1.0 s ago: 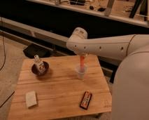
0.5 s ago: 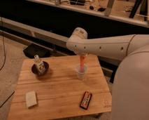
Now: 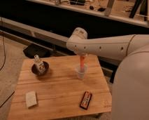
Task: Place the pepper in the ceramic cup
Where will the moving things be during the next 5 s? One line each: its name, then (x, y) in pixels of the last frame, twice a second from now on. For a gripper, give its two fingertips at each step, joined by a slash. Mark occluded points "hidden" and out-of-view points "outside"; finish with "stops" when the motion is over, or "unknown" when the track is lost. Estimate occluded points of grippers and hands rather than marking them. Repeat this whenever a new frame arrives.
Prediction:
orange pepper: (82, 63) (82, 63) (82, 63) (80, 64) (77, 65) (79, 62) (82, 59) (82, 59) (81, 60) (82, 61) (82, 62)
robot's right gripper: (82, 56)/(84, 56) (82, 56)/(84, 56) (82, 56)/(84, 56) (79, 58)/(82, 58) (78, 60)/(80, 61) (80, 57)/(82, 58) (84, 54)/(85, 55) (83, 55)/(85, 55) (82, 55)/(84, 56) (82, 56)/(84, 57) (82, 56)/(84, 57)

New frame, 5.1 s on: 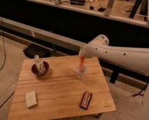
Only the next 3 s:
orange pepper: (82, 62) (82, 63) (82, 64) (81, 67) (79, 70) (81, 69) (80, 69)
robot's right gripper: (82, 57)/(84, 57) (81, 57)/(85, 58) (77, 56)/(89, 59) (75, 56)/(90, 60) stops

